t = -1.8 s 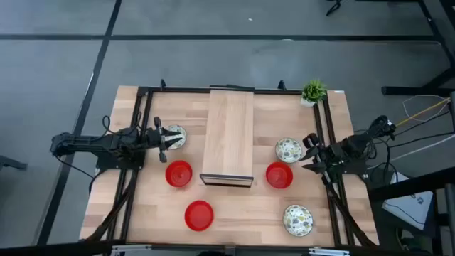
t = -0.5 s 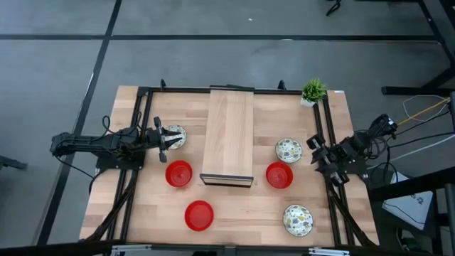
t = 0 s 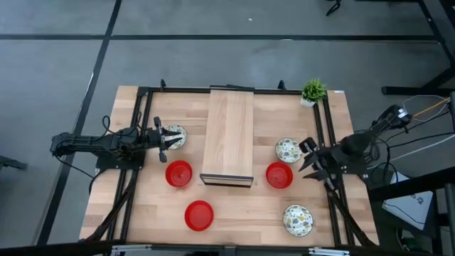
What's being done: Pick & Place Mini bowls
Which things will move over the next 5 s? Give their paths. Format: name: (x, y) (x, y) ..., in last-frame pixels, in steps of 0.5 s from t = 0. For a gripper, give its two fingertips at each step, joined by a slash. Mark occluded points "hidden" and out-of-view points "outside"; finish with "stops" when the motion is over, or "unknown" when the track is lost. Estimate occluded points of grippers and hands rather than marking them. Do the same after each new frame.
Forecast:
robot's right gripper: (300, 179)/(297, 173) (281, 190)/(278, 184) (272, 197)/(269, 192) (267, 198)/(265, 193) (269, 191)/(268, 186) (270, 188)/(271, 184) (272, 184)/(274, 179) (269, 190)/(271, 186) stops

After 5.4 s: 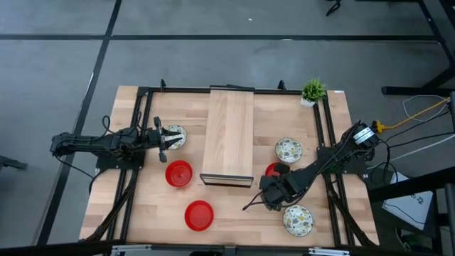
red mini bowl: (279, 176) (277, 174) (276, 173) (277, 168) (280, 159) (278, 149) (272, 137) (271, 123) (268, 112) (259, 104) (250, 103)
robot's right gripper: (268, 189)/(269, 187) (269, 189)/(269, 188) (271, 189)/(271, 189) (273, 184)/(273, 183) (280, 175)/(280, 175) (275, 166)/(275, 166) (269, 152)/(269, 152) (268, 138)/(268, 137) (264, 125)/(264, 125) (249, 120)/(249, 120) (235, 118)/(235, 118)

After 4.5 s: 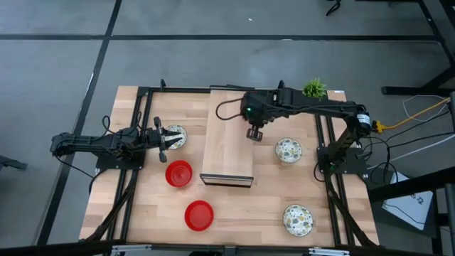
red mini bowl: (259, 104) (250, 103) (240, 103) (234, 103) stops
robot's right gripper: (249, 120)/(249, 120) (235, 118)/(235, 118) (233, 114)/(233, 114) (232, 114)/(232, 113) (232, 112)/(232, 111) (232, 114)/(233, 111) (230, 110)/(231, 106) (229, 114)/(231, 111) (245, 145)/(246, 141) (255, 156)/(255, 152) (269, 172)/(268, 169)

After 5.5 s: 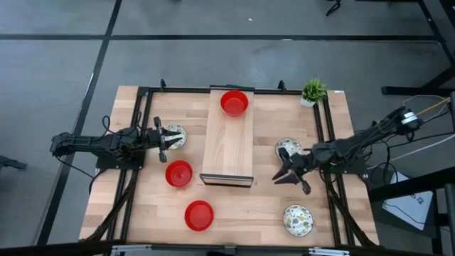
robot's left gripper: (182, 134)/(183, 138) (182, 134)/(183, 138) (182, 134)/(183, 138) (182, 134)/(183, 138) (182, 134)/(183, 138) (183, 138)/(183, 142) (182, 140)/(182, 145) (180, 157)/(179, 162) (173, 170)/(170, 173) (178, 180)/(176, 183) (176, 189)/(174, 192)
robot's right gripper: (275, 183)/(273, 180) (283, 178)/(281, 175) (280, 156)/(280, 152) (276, 142)/(276, 139) (276, 141)/(276, 138) (282, 135)/(283, 132) stops

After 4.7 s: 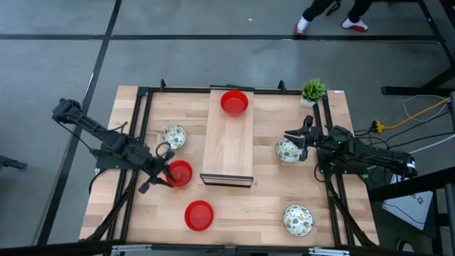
red mini bowl: (178, 174) (178, 174) (178, 174) (179, 173) (179, 173) (180, 173) (181, 171) (184, 161) (192, 140) (202, 117) (211, 93)
robot's left gripper: (177, 184)/(174, 188) (178, 186)/(177, 189) (178, 186)/(177, 189) (180, 183)/(179, 185) (179, 185)/(179, 185) (178, 186)/(178, 186) (179, 185)/(179, 185) (183, 176)/(183, 176) (188, 155)/(188, 155) (198, 126)/(198, 126) (220, 108)/(220, 108)

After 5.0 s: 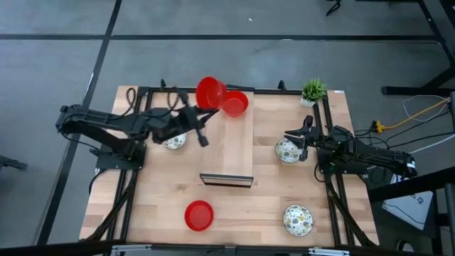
red mini bowl: (211, 93) (223, 88) (230, 86) (235, 93) (231, 95) (234, 90) (236, 92) (234, 94) (234, 96) stops
robot's left gripper: (220, 108)/(220, 108) (238, 101)/(238, 101) (237, 95)/(237, 96) (242, 105)/(242, 105) (235, 108)/(235, 108) (239, 101)/(239, 101) (240, 105)/(240, 105) stops

